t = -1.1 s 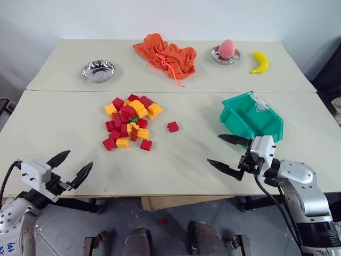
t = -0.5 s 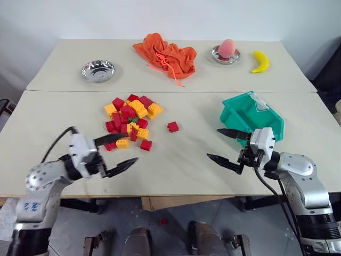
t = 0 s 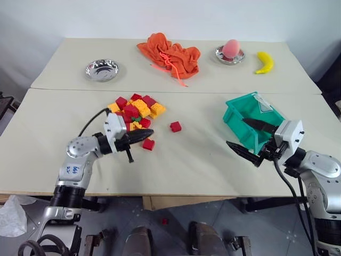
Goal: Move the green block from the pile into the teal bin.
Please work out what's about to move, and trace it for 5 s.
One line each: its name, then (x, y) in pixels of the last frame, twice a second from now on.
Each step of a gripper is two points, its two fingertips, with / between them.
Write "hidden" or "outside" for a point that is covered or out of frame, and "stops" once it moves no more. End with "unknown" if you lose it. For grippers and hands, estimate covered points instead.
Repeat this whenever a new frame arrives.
green block: (136, 119) (137, 117) (138, 116) (139, 116) (139, 116) (141, 116) (142, 116) (140, 119) (143, 109) (182, 125) (220, 151)
left gripper: (152, 131)/(154, 132) (132, 113)/(133, 115) (120, 110)/(121, 112) (110, 112)/(111, 113) (92, 121)/(95, 125) (111, 129)/(118, 136) (140, 113)/(148, 117) (143, 114)/(150, 116) (145, 100)/(151, 109) (183, 102)/(185, 120) (214, 113)/(214, 139)
right gripper: (242, 119)/(226, 141) (243, 120)/(225, 141) (238, 118)/(220, 140) (231, 117)/(214, 138) (224, 114)/(208, 137) (223, 115)/(208, 136) (225, 117)/(208, 137) (222, 119)/(207, 142) (232, 117)/(215, 140) (255, 124)/(235, 146) (270, 137)/(248, 157)

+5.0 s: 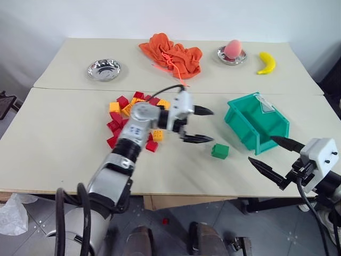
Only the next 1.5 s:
green block: (220, 151) (220, 151) (219, 150) (253, 108)
left gripper: (214, 113)/(214, 139) (142, 135)/(144, 161) (144, 140)/(149, 167) (153, 121)/(162, 145)
right gripper: (270, 137)/(248, 157) (231, 139)/(223, 161) (215, 143)/(213, 155) (259, 100)/(246, 111)

